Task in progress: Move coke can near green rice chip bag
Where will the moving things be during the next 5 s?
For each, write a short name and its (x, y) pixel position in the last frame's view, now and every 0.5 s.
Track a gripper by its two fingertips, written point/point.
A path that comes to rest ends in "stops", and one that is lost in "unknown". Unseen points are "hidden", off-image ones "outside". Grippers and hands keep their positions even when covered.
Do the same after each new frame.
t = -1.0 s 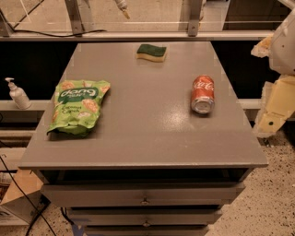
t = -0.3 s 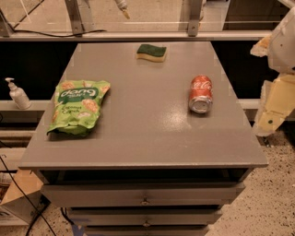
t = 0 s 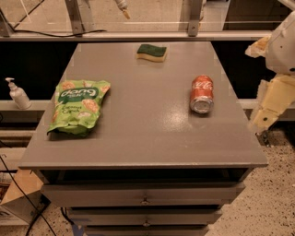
red coke can: (202, 94) (202, 94) (201, 94) (201, 94) (201, 94) (201, 94) (200, 94) (197, 90) (191, 80) (182, 81) (159, 86)
robot gripper with yellow fingers: (254, 128)/(248, 52) (241, 120)/(238, 49) (236, 118)/(235, 48) (216, 110)/(225, 54) (202, 107)/(216, 60) (194, 106)/(209, 67) (191, 106)/(204, 72) (187, 103)/(198, 72) (180, 94)/(192, 60) (172, 95)/(184, 61) (151, 99)/(161, 65)

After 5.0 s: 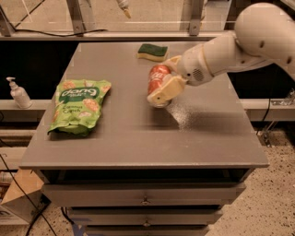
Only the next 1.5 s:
red coke can: (159, 86) (134, 94) (119, 100) (111, 104)
robot gripper with yellow fingers: (151, 99)/(161, 65) (125, 105)/(136, 74) (110, 110)/(121, 81) (102, 113)/(114, 85)

